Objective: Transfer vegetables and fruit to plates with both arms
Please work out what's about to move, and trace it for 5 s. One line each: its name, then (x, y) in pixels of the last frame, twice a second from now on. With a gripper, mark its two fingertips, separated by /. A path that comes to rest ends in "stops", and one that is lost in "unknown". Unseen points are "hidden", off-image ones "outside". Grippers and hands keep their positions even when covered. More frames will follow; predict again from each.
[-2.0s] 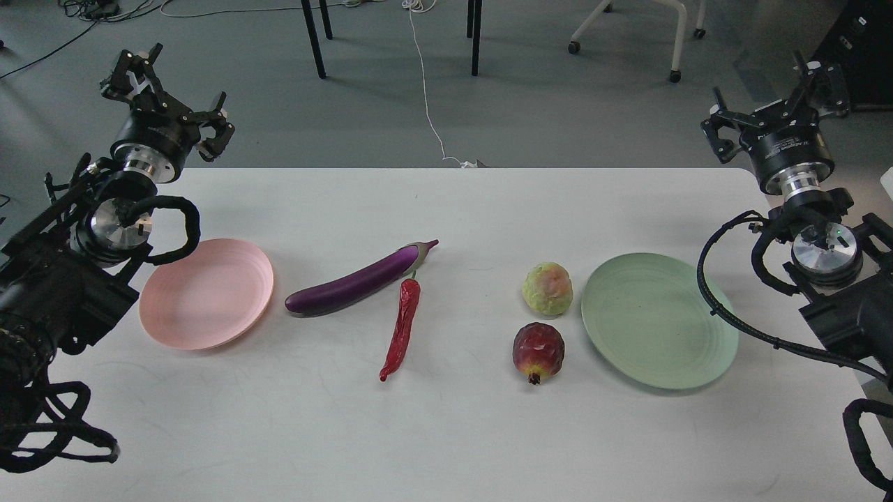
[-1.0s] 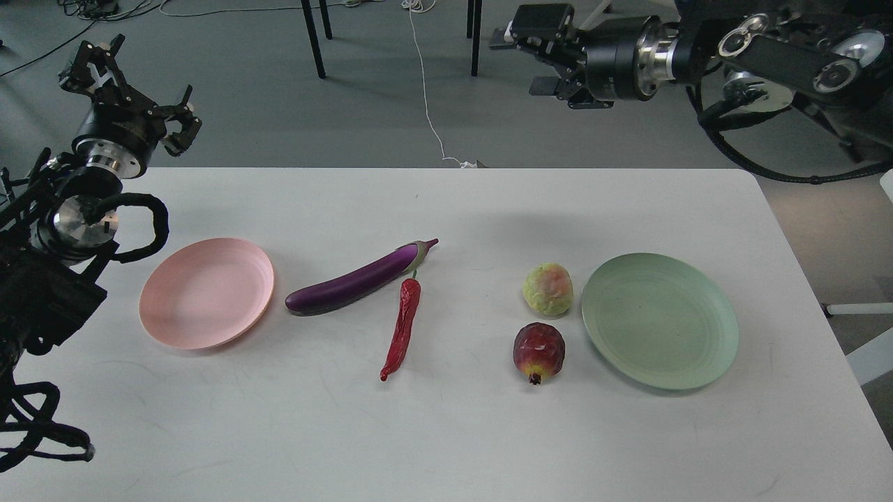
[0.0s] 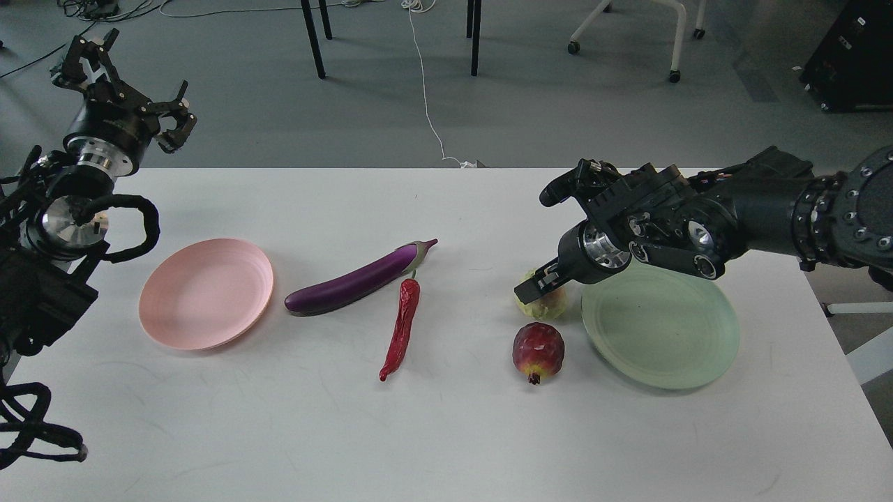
yellow-green round fruit: (543, 294) (583, 227) (670, 296) (670, 310) stops
dark red pomegranate: (537, 351) (537, 351) (537, 351) (537, 351) (545, 327) (555, 296) (572, 271) (624, 299) (624, 287) (624, 278) (624, 278)
robot's left gripper: (113, 37)/(178, 82) (109, 37)/(175, 82) (115, 39)/(179, 84) (117, 38)/(182, 83) (113, 34)/(178, 80) (97, 33)/(164, 79) (92, 32)/(160, 78) (93, 32)/(160, 79) (130, 29)/(184, 84) (304, 69)/(280, 103) (369, 226)/(336, 205)
robot's right gripper: (529, 293)/(556, 276) (564, 226)/(586, 216) (658, 295)/(692, 283) (638, 282)/(684, 269) (506, 323)/(544, 294) (530, 358)/(550, 338) (570, 272)/(592, 254) (612, 324)/(652, 294) (594, 177)/(639, 180) outside/(705, 46) (788, 62)/(729, 118)

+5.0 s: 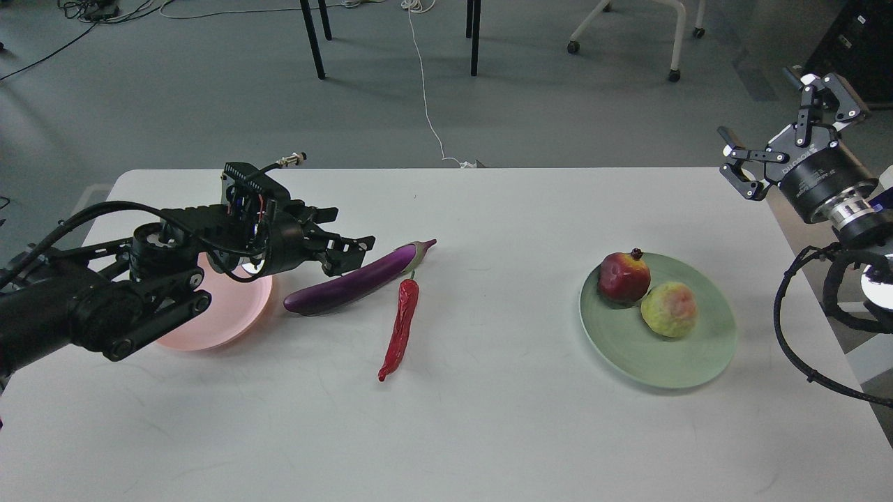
long purple eggplant: (359, 283) (354, 278) (352, 255) (221, 265) (215, 290) stops
red chili pepper: (402, 326) (402, 326) (402, 326) (402, 326) (402, 326) (402, 326) (402, 327) (408, 333) (396, 324) (338, 288) (191, 258)
robot's left gripper: (370, 228)/(337, 206) (368, 277)/(355, 263) (362, 257)/(355, 250) (223, 266)/(213, 260) (225, 275)/(185, 255) (382, 226)/(351, 195) (418, 309)/(390, 275) (421, 322)/(393, 289) (416, 316)/(409, 309) (334, 265)/(329, 260) (198, 247)/(187, 240)
robot's right gripper: (788, 64)/(729, 120) (775, 104)/(715, 151) (779, 100)/(718, 148) (786, 94)/(723, 142) (792, 96)/(729, 144) (794, 99)/(731, 147) (796, 99)/(733, 147) (792, 100)/(730, 148) (792, 101)/(730, 149) (797, 93)/(734, 142) (790, 93)/(727, 142)

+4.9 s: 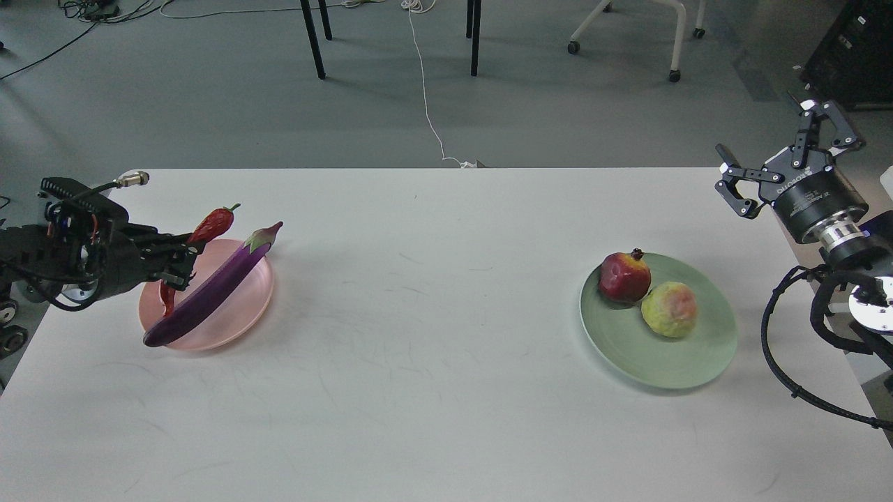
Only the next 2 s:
red chili pepper: (190, 254) (199, 276) (194, 282) stops
robot's left gripper: (203, 242)/(196, 238) (223, 273)/(184, 253) (204, 164)/(153, 167) outside/(156, 55) (103, 16)/(164, 68)
robot's right gripper: (789, 94)/(727, 142) (797, 93)/(733, 142) (802, 86)/(737, 134) (887, 17)/(797, 65) (833, 8)/(752, 50)

